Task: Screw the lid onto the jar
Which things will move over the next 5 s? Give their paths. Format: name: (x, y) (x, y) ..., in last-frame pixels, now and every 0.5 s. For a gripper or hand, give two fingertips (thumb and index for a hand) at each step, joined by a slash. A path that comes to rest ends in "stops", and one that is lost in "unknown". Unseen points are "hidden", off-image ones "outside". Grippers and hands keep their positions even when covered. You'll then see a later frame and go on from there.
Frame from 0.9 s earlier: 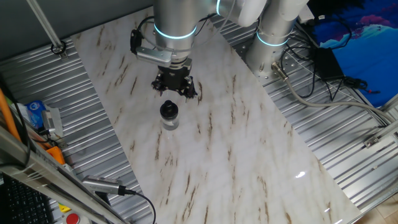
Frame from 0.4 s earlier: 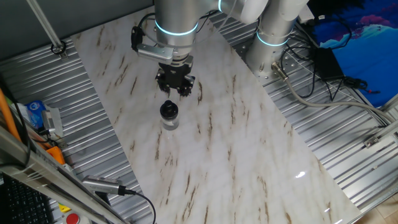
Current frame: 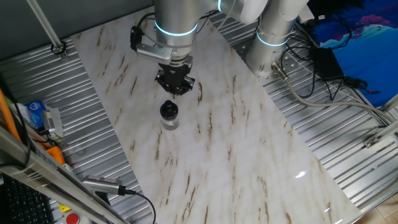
gripper: (176, 98)/(174, 97) (175, 97)/(175, 97) (175, 97)/(175, 97) (175, 97)/(175, 97) (175, 97)/(175, 97) (175, 97)/(175, 97) (175, 97)/(175, 97) (168, 90)/(168, 90) (145, 85)/(145, 85) (136, 84)/(136, 84) (136, 85)/(136, 85)

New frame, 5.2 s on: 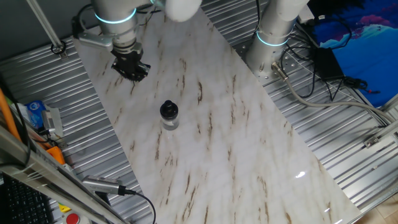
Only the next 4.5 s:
human hand: outside outside outside outside outside outside (30, 214)/(52, 203) (56, 223)/(82, 222) (64, 223)/(88, 223) (64, 223)/(86, 223)
gripper: (137, 84)/(137, 84) (125, 80)/(125, 80) (112, 75)/(112, 75) stops

